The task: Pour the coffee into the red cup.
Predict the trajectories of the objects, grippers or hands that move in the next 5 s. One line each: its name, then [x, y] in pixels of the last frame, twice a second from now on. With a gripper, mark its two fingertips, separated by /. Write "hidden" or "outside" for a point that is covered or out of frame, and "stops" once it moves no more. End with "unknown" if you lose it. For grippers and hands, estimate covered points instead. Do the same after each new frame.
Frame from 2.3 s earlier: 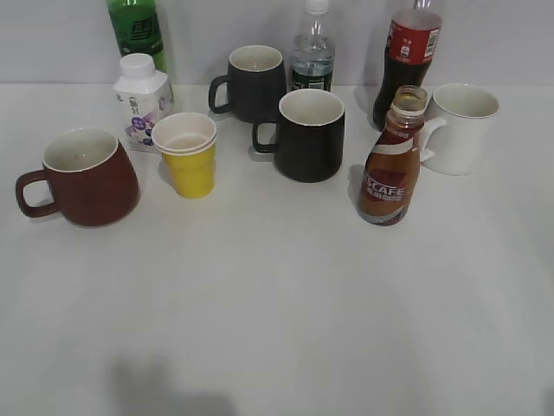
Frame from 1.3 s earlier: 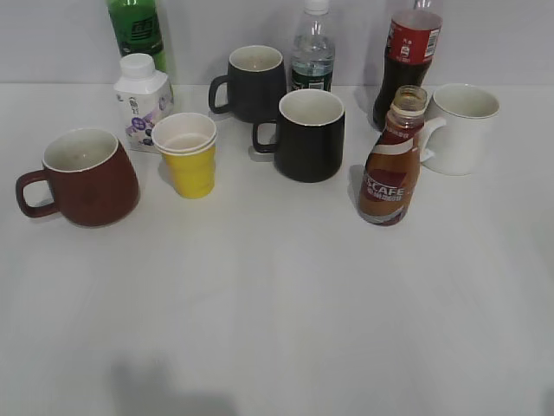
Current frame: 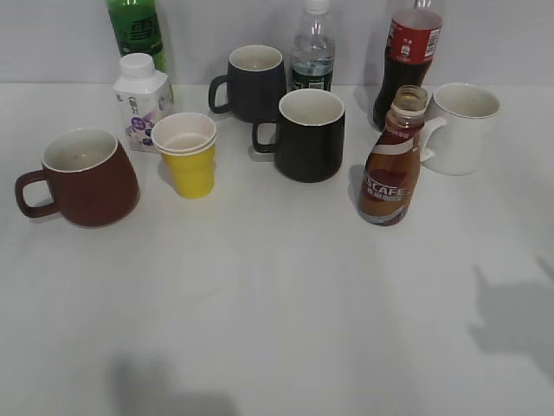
red mug: [85, 178] [85, 178] [85, 178] [85, 178] [85, 178] [85, 178] [86, 174] [93, 170] [90, 175] [127, 189] [156, 206]
robot's left gripper: outside outside outside outside/[27, 209] [4, 212]/[38, 215] outside/[31, 206] [20, 176]/[46, 175] [44, 167]/[48, 167] [28, 181]/[32, 181] [80, 159]/[84, 160] [120, 171]/[123, 173]
robot's right gripper: outside outside [489, 161]/[540, 149] [482, 156]/[532, 146] [482, 154]/[533, 144] [482, 153]/[533, 143] [482, 153]/[533, 143] [483, 153]/[532, 143] [413, 184]/[470, 167] [383, 173]/[438, 159] [348, 180]/[393, 168]

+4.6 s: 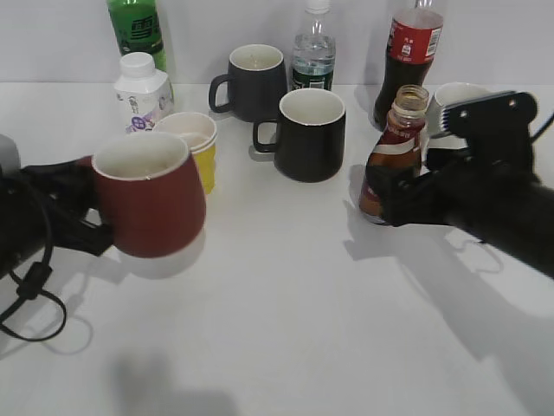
red mug: [143, 194] [161, 211] [193, 229] [234, 234] [259, 228] [265, 218] [262, 219] [260, 221] stops
brown Nescafe coffee bottle: [392, 159] [384, 156] [379, 153] [372, 143] [359, 130] [341, 119] [336, 120] [331, 122] [326, 124] [322, 122] [319, 121]
robot's left gripper: [101, 165]/[104, 166] [126, 174]/[129, 176] [158, 182]/[161, 184] [211, 184]/[214, 186] [240, 167]/[243, 170] [242, 170]/[244, 173] [235, 165]/[237, 167] [235, 167]/[237, 170] [234, 169]/[237, 172] [235, 164]/[238, 167] [235, 164]/[238, 167]
robot's right gripper: [372, 173]/[424, 159] [343, 179]/[386, 167] [339, 175]/[375, 165] [343, 152]/[378, 127] [333, 149]/[358, 109] [316, 137]/[335, 94] [308, 132]/[319, 87] [309, 133]/[317, 87] [308, 134]/[312, 89] [308, 129]/[310, 83] [307, 122]/[307, 77]

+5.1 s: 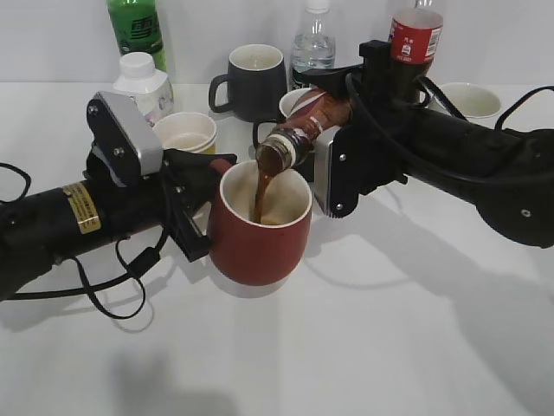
red mug: [257, 222] [257, 222] [257, 223] [257, 224] [257, 224] [257, 224] [255, 223] [240, 214] [212, 191] [156, 164] [91, 145]
brown Nescafe coffee bottle: [319, 120] [316, 120] [315, 119] [314, 119] [313, 118] [313, 114] [315, 108] [325, 91] [335, 70] [363, 59] [407, 71]
robot's left gripper: [235, 164]/[238, 167] [235, 165]/[238, 168] [236, 166]/[238, 169] [236, 167]/[238, 170] [236, 167]/[238, 170] [236, 167]/[238, 170] [236, 167]/[238, 170] [216, 164]/[219, 167] [189, 148]/[192, 150] [116, 127]/[120, 128] [32, 125]/[36, 126]
robot's right gripper: [307, 122]/[307, 77] [307, 118]/[306, 74] [307, 114]/[305, 70] [307, 112]/[305, 68] [307, 112]/[304, 68] [307, 106]/[304, 62] [305, 107]/[306, 61] [304, 107]/[313, 58] [298, 93]/[323, 48] [325, 67]/[366, 44] [365, 92]/[409, 79]

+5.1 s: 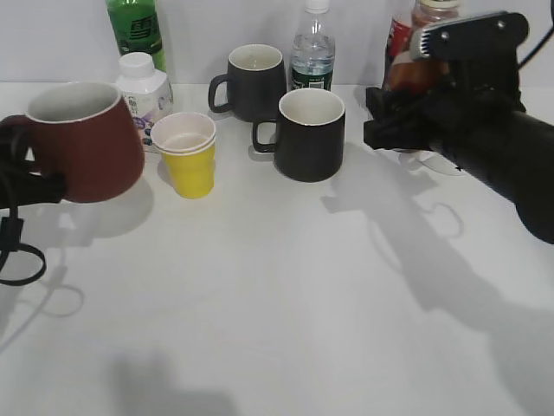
red mug: [79, 142] [75, 158] [99, 163] [99, 167] stops
brown Nescafe coffee bottle: [417, 76] [432, 73] [434, 71] [433, 71] [427, 79] [411, 110] [404, 141] [410, 147] stops
robot's left gripper: [17, 127]/[22, 128] [19, 138]/[24, 139] [46, 155]/[49, 155] [41, 161]/[54, 162] [31, 171]/[56, 174] [14, 182]/[42, 185] [16, 187]/[43, 190] [14, 180]/[41, 183] [12, 160]/[39, 162] [31, 174]/[57, 177] [24, 233]/[50, 237]
robot's right gripper: [375, 97]/[419, 86] [390, 86]/[436, 78] [391, 84]/[437, 75] [391, 84]/[438, 75] [391, 85]/[438, 75] [379, 138]/[421, 129] [358, 163]/[396, 155] [373, 166]/[415, 159] [368, 173]/[416, 164] [385, 200]/[435, 191] [384, 236]/[433, 227]

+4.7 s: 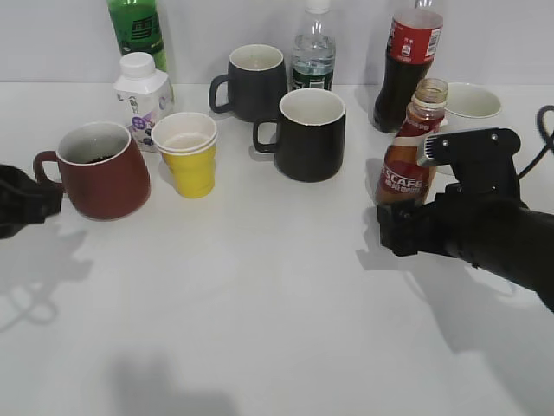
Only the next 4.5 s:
robot's left gripper: [33, 197]/[59, 200] [2, 239]/[28, 245] outside outside stops
robot's right gripper: [384, 212]/[434, 204] [386, 253]/[435, 240] [457, 300]/[503, 264] outside outside stops

